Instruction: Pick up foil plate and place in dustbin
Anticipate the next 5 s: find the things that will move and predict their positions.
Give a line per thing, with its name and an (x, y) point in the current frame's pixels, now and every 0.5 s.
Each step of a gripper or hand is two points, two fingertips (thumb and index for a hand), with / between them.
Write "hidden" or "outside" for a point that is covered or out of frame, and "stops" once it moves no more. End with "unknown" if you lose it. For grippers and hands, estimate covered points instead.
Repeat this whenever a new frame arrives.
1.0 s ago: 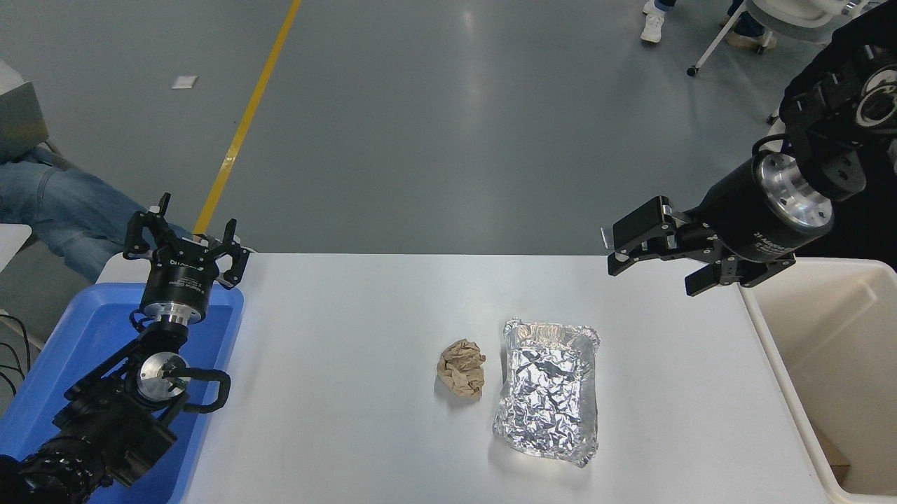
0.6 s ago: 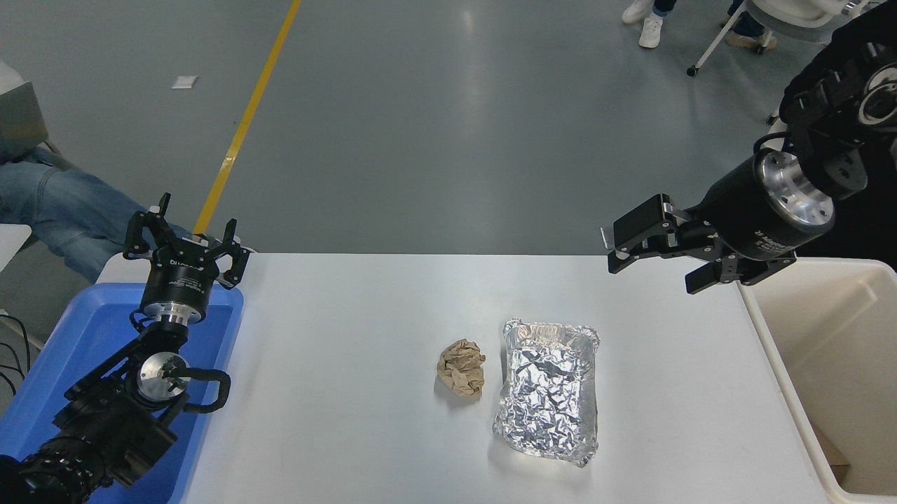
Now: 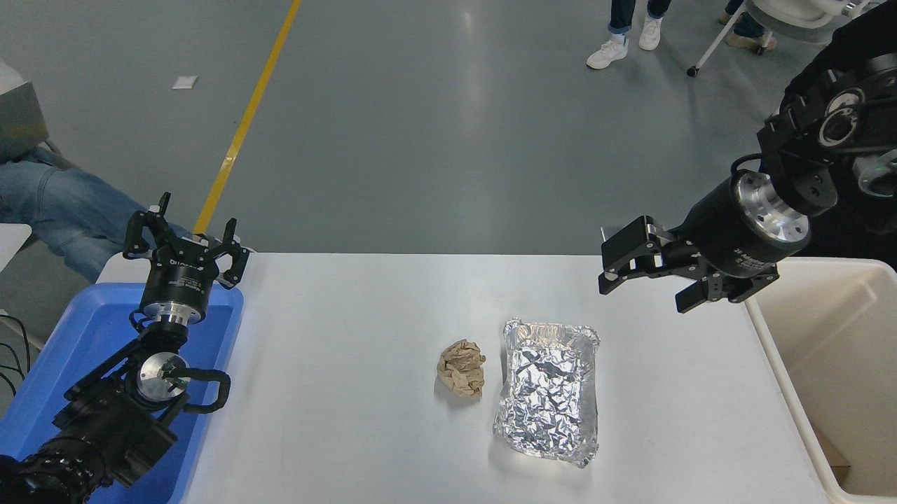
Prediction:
silver foil plate: (548, 391) (548, 391) (548, 391) (548, 391) (548, 391) (552, 391) (600, 332) (633, 259) (643, 222) (694, 192) (796, 182)
robot's right gripper: (611, 290)/(683, 306) (580, 300)/(642, 319) (545, 320)/(599, 343) (562, 365)/(615, 378) (576, 390)/(611, 397) (596, 393)/(596, 393) (635, 336)/(635, 336) (676, 254)/(676, 254) (688, 210)/(688, 210) (735, 173)/(735, 173) (855, 183)/(855, 183)

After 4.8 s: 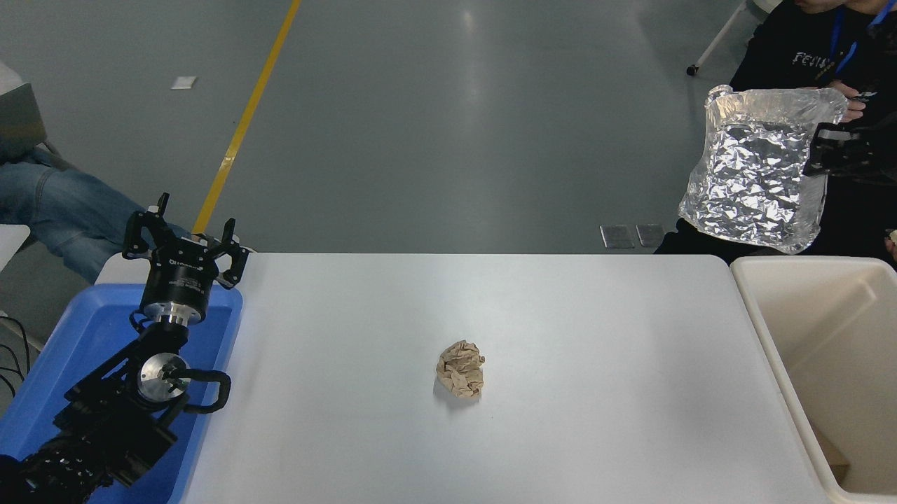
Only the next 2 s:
silver foil plate: (760, 168) (847, 201) (874, 272) (854, 362) (813, 411)
human hand on the left: (858, 92)/(865, 105) (812, 62)/(818, 73) (799, 31)/(805, 42) (788, 17)/(795, 28) (798, 24)/(804, 35)
human hand on the right: (887, 241)/(894, 256) outside (827, 165)/(846, 178) (820, 160)/(833, 178) (824, 158)/(831, 178)
robot's right gripper: (807, 169)/(807, 169) outside outside outside outside

